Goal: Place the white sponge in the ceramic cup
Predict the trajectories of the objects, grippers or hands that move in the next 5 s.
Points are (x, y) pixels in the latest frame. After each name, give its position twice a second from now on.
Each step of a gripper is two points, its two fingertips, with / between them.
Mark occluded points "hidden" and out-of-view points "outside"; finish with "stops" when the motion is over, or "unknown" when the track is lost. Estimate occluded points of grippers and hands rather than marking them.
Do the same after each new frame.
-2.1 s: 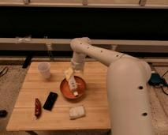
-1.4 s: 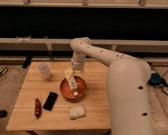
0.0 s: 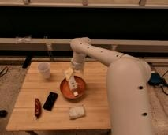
white sponge: (77, 112) (77, 112) (77, 112) (77, 112) (77, 112) (77, 112) (77, 112) (77, 112) (77, 112) (77, 108) (78, 109)
robot's right gripper: (67, 81)/(80, 75) (67, 81)/(80, 75) (70, 86)/(81, 76) (74, 107)/(82, 91) (72, 125)/(78, 106) (71, 126)/(78, 106) (67, 123)/(75, 104) (67, 124)/(74, 105) (68, 126)/(75, 107) (70, 123)/(77, 105) (73, 119)/(77, 107)

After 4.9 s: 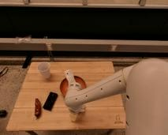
white sponge: (78, 108) (77, 110) (73, 101) (66, 89) (59, 77) (54, 71) (54, 70) (51, 69) (46, 66) (42, 63) (39, 61)
robot's right gripper: (73, 120)/(77, 106) (75, 113)/(77, 110) (73, 108)/(73, 107) (65, 92)/(66, 91) (56, 80)/(57, 79) (53, 74)/(54, 73) (53, 74)/(54, 73) (49, 71)/(50, 70) (45, 70)/(45, 69) (42, 67)/(42, 66) (38, 65)/(38, 64)

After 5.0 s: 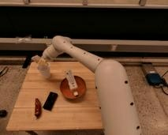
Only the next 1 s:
robot's right gripper: (38, 65)/(38, 64) (34, 68)/(36, 61) (34, 71)/(39, 59)

